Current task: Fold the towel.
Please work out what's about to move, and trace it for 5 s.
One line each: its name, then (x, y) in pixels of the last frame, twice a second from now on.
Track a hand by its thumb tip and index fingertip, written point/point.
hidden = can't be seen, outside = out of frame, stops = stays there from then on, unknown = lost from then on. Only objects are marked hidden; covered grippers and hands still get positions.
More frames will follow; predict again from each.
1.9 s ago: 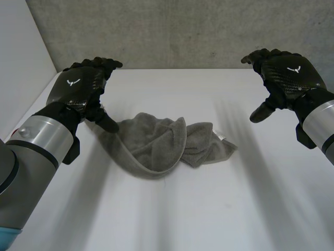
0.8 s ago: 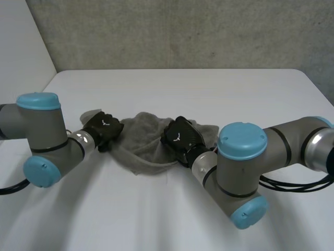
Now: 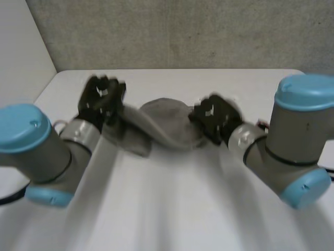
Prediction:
gray towel: (167, 127) (173, 138) (176, 140) (177, 135) (190, 119) (183, 82) (179, 108) (178, 126) stops
left robot hand: (117, 111)/(122, 97) (116, 111)/(121, 100) (115, 109)/(120, 98) (113, 106)/(118, 94) (87, 76)/(92, 60) (94, 19)/(99, 7) (106, 95)/(112, 83) (113, 142)/(121, 129) (108, 139)/(119, 122) (104, 136)/(117, 115) (99, 142)/(108, 130)
right robot hand: (205, 133)/(192, 118) (233, 161)/(223, 131) (257, 174)/(246, 145) (264, 144)/(257, 131) (312, 74)/(301, 56) (277, 31)/(270, 15) (257, 102)/(248, 89) (245, 148)/(235, 136) (250, 151)/(239, 139) (254, 154)/(243, 143) (255, 155)/(245, 144)

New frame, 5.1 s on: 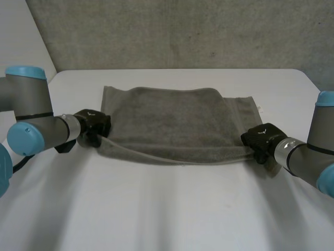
gray towel: (178, 127) (177, 130) (176, 151) (175, 159) (175, 159) (175, 159) (177, 152) (179, 144) (179, 142) (182, 128) (185, 124)
left robot hand: (98, 144)/(106, 134) (87, 136)/(94, 128) (84, 169)/(97, 150) (82, 191)/(98, 170) (77, 215)/(99, 185) (79, 215)/(98, 192) (71, 191)/(85, 174) (67, 149)/(77, 136) (86, 132)/(93, 121) (91, 126)/(97, 114) (91, 124)/(97, 112)
right robot hand: (255, 155)/(245, 144) (268, 151)/(258, 138) (273, 168)/(261, 155) (275, 176)/(262, 163) (273, 178)/(260, 165) (273, 178)/(260, 165) (280, 167)/(268, 154) (283, 146)/(272, 134) (268, 139)/(256, 128) (254, 143)/(243, 132) (249, 152)/(239, 141)

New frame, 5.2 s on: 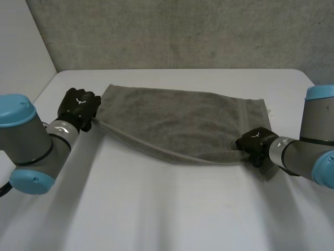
gray towel: (185, 126) (186, 128) (187, 129) (188, 131) (187, 131) (187, 131) (186, 131) (184, 131) (186, 132) (189, 134) (191, 135)
left robot hand: (90, 124)/(96, 112) (98, 118)/(104, 104) (107, 111)/(112, 96) (112, 106)/(118, 88) (106, 108)/(112, 79) (103, 113)/(109, 81) (104, 120)/(111, 88) (102, 122)/(110, 87) (102, 122)/(112, 84) (103, 122)/(114, 79) (110, 124)/(123, 78)
right robot hand: (249, 158)/(239, 147) (250, 143)/(241, 132) (251, 128)/(242, 116) (253, 120)/(243, 102) (262, 125)/(248, 94) (266, 129)/(251, 98) (262, 148)/(248, 120) (268, 152)/(257, 133) (244, 152)/(233, 137) (199, 150)/(188, 135) (171, 150)/(159, 134)

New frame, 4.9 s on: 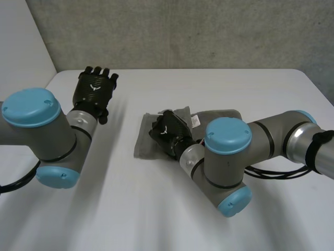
gray towel: (191, 135) (193, 136) (194, 137) (191, 136) (188, 134) (188, 135) (191, 138) (190, 139) (188, 135) (175, 140) (172, 141)
left robot hand: (103, 121)/(116, 75) (137, 134)/(150, 88) (161, 142)/(174, 97) (149, 133)/(160, 85) (136, 125)/(145, 74) (140, 128)/(149, 76) (156, 138)/(165, 88) (149, 138)/(159, 87) (134, 134)/(140, 82) (120, 122)/(124, 68) (149, 127)/(153, 77)
right robot hand: (163, 148)/(152, 134) (203, 158)/(188, 134) (229, 166)/(211, 134) (202, 161)/(188, 137) (175, 157)/(165, 139) (187, 149)/(176, 125) (225, 140)/(211, 99) (212, 127)/(202, 108) (192, 121)/(182, 107) (161, 159)/(140, 130) (188, 142)/(176, 99)

